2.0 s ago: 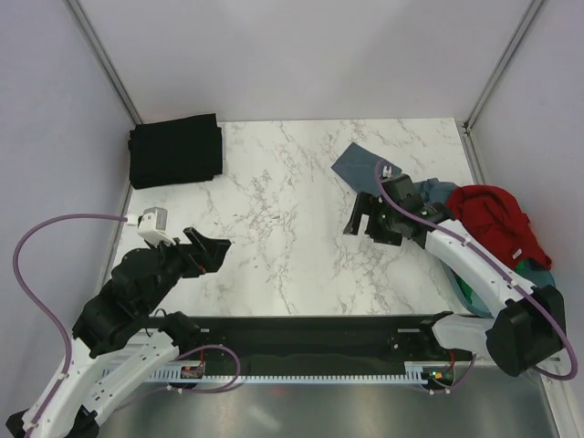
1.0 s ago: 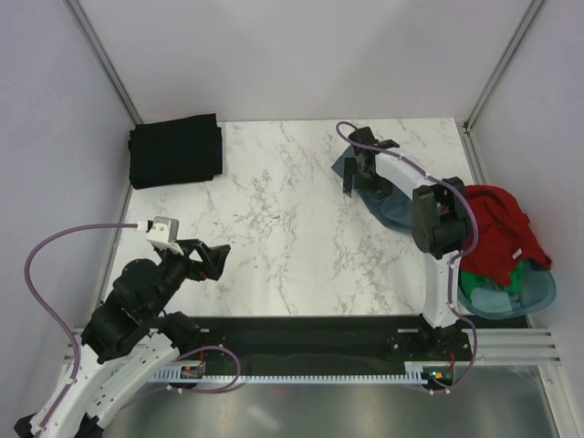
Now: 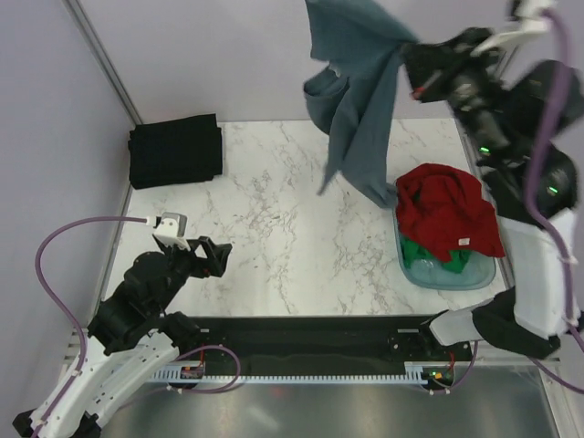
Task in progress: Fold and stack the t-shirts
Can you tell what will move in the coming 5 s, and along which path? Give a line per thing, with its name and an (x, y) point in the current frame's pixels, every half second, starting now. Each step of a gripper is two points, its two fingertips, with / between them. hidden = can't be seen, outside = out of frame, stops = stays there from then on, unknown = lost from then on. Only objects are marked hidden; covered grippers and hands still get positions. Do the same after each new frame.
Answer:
blue-grey t-shirt: (358, 99) (267, 221) (248, 248) (248, 248) (248, 248) (248, 248) (246, 248) (243, 248) (242, 248) (245, 248) (256, 240)
teal plastic bin: (444, 232) (438, 230) (448, 229) (464, 229) (480, 228) (490, 232) stops
red t-shirt: (448, 212) (444, 210) (450, 211) (465, 211) (482, 212) (491, 215) stops
green t-shirt: (436, 245) (428, 244) (438, 244) (455, 245) (473, 246) (483, 249) stops
robot's left gripper: (201, 240)/(230, 244) (196, 239)/(225, 242) (192, 238)/(222, 240) (192, 238)/(222, 240) (193, 238)/(223, 239) (193, 238)/(223, 239) (158, 241)/(189, 230) (138, 248)/(167, 231) stops
robot's right gripper: (395, 43)/(395, 43) (331, 163)/(360, 168) (345, 223)/(372, 231) (388, 224)/(413, 239) (383, 177)/(405, 192) (408, 165)/(428, 184) (265, 227)/(294, 223) (205, 303)/(230, 291) (204, 298)/(216, 292) (217, 292)/(217, 292) (268, 190)/(268, 190)

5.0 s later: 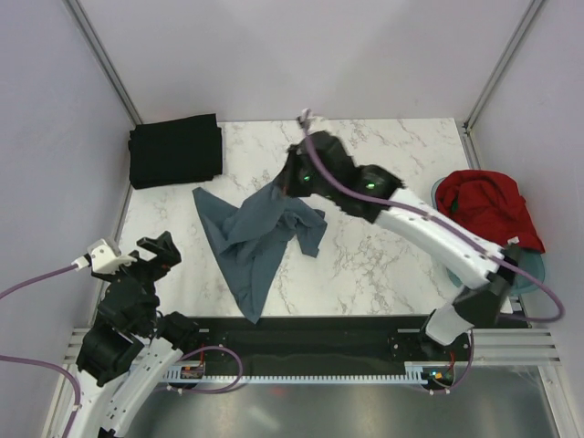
blue-grey t-shirt: (257, 239) (296, 239) (306, 245) (306, 248) (306, 248) (306, 240) (329, 192) (329, 257) (316, 273) (309, 270) (306, 269)
robot's left gripper: (137, 249)/(166, 231) (165, 240)/(197, 230) (229, 215)/(259, 214) (256, 187)/(281, 186) (269, 186)/(273, 186) (263, 173)/(263, 173) (161, 127)/(161, 127) (90, 181)/(90, 181) (148, 110)/(148, 110) (190, 180)/(216, 172) (185, 200)/(214, 192)
robot's right gripper: (276, 181)/(276, 181) (401, 176)/(401, 176) (407, 236)/(407, 236) (395, 248)/(395, 248) (389, 248)/(389, 248) (391, 222)/(391, 222) (504, 155)/(504, 155) outside (531, 55)/(531, 55) (368, 137)/(397, 131) (371, 166)/(397, 170)

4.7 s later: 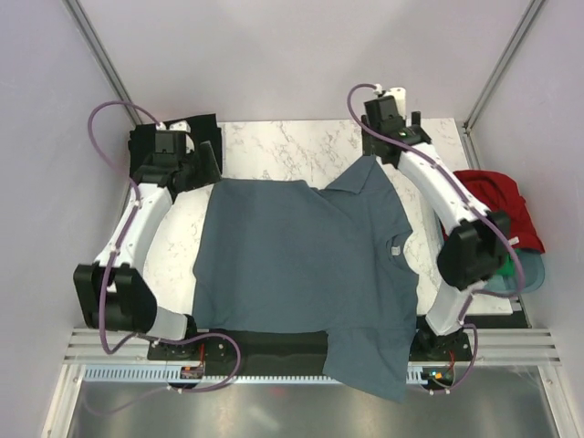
blue-grey t-shirt: (306, 269) (306, 269) (306, 269) (306, 269) (306, 269) (306, 267) (308, 262) (313, 252) (319, 235) (322, 224) (322, 224)
robot's left gripper: (190, 184)/(218, 176) (178, 218)/(207, 212) (174, 234)/(203, 227) (174, 234)/(203, 227) (175, 234)/(203, 227) (174, 234)/(201, 227) (197, 235)/(221, 226) (230, 206)/(252, 199) (249, 173)/(269, 166) (247, 160)/(268, 152) (211, 239)/(235, 229)
robot's right gripper: (378, 147)/(411, 146) (356, 186)/(374, 189) (349, 185)/(363, 188) (354, 182)/(355, 182) (315, 140)/(329, 144) (329, 170)/(349, 173) (360, 186)/(383, 188) (357, 194)/(379, 196) (365, 154)/(385, 159) (363, 146)/(383, 153) (364, 184)/(387, 191)

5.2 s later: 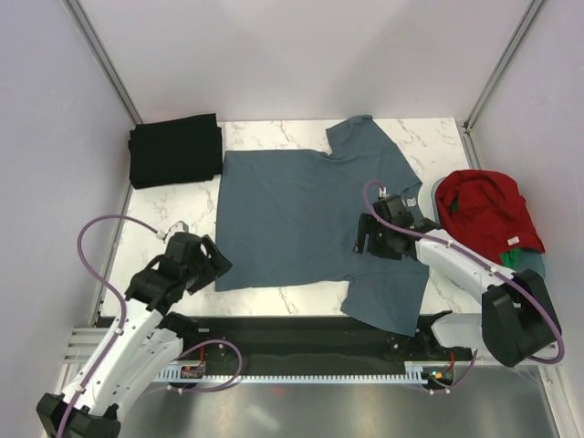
blue-grey t-shirt: (322, 224) (322, 224) (322, 224) (321, 221) (315, 212) (313, 207) (313, 209) (313, 209) (313, 208) (313, 208) (315, 215)
robot's left gripper: (208, 278)/(229, 264) (209, 300)/(226, 282) (213, 292)/(222, 283) (216, 274)/(216, 274) (206, 267)/(206, 267) (208, 261)/(208, 261) (210, 260)/(210, 260) (211, 263)/(211, 263) (212, 262)/(212, 262) (214, 252)/(214, 252) (207, 264)/(207, 264)
robot's right gripper: (354, 249)/(378, 254) (353, 248)/(377, 253) (352, 251)/(376, 256) (331, 229)/(354, 233) (312, 182)/(333, 186) (331, 193)/(355, 194) (377, 261)/(402, 269) (372, 290)/(396, 299) (377, 294)/(382, 296) (376, 273)/(376, 273) (400, 283)/(401, 283)

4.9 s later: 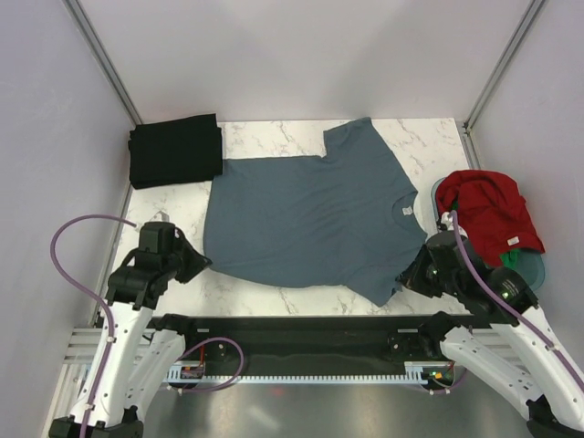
blue-grey t-shirt: (315, 215) (313, 212) (314, 201) (314, 196) (314, 195) (314, 195) (313, 195) (310, 188) (302, 218) (303, 236) (304, 244)
robot's left gripper: (209, 261)/(209, 261) (205, 264)/(205, 264) (204, 235)/(204, 235) (205, 224)/(205, 224) (186, 224)/(211, 208) (199, 267)/(219, 247) (202, 262)/(216, 243) (200, 226)/(200, 226) (182, 245)/(182, 245) (178, 274)/(193, 250) (181, 254)/(197, 234)
robot's right gripper: (397, 279)/(397, 279) (397, 255)/(397, 255) (391, 194)/(392, 195) (390, 179)/(391, 179) (392, 186)/(420, 195) (400, 239)/(421, 251) (407, 241)/(414, 245) (411, 232)/(411, 232) (406, 260)/(406, 260) (392, 267)/(414, 287) (375, 240)/(399, 256)

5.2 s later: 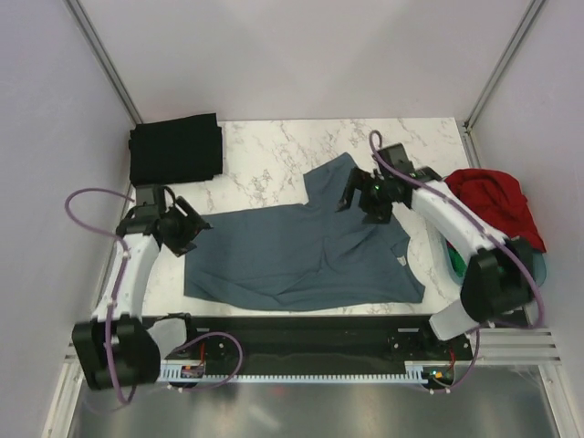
blue-grey t-shirt: (304, 244) (304, 239) (312, 211) (312, 211) (312, 211) (312, 211) (313, 212) (312, 213) (313, 214) (316, 223) (323, 236)
robot's left gripper: (195, 245)/(210, 227) (215, 234)/(229, 221) (230, 202)/(244, 191) (204, 198)/(222, 187) (206, 235)/(223, 225) (211, 235)/(211, 235) (200, 253)/(207, 248) (197, 247)/(215, 234) (240, 253)/(256, 245) (239, 264)/(253, 255) (223, 239)/(241, 231)
robot's right gripper: (337, 210)/(362, 221) (320, 193)/(343, 203) (336, 165)/(355, 179) (340, 164)/(361, 177) (344, 218)/(364, 232) (343, 220)/(364, 233) (345, 229)/(365, 242) (343, 222)/(365, 234) (342, 229)/(365, 240) (350, 242)/(373, 254) (358, 214)/(384, 225)

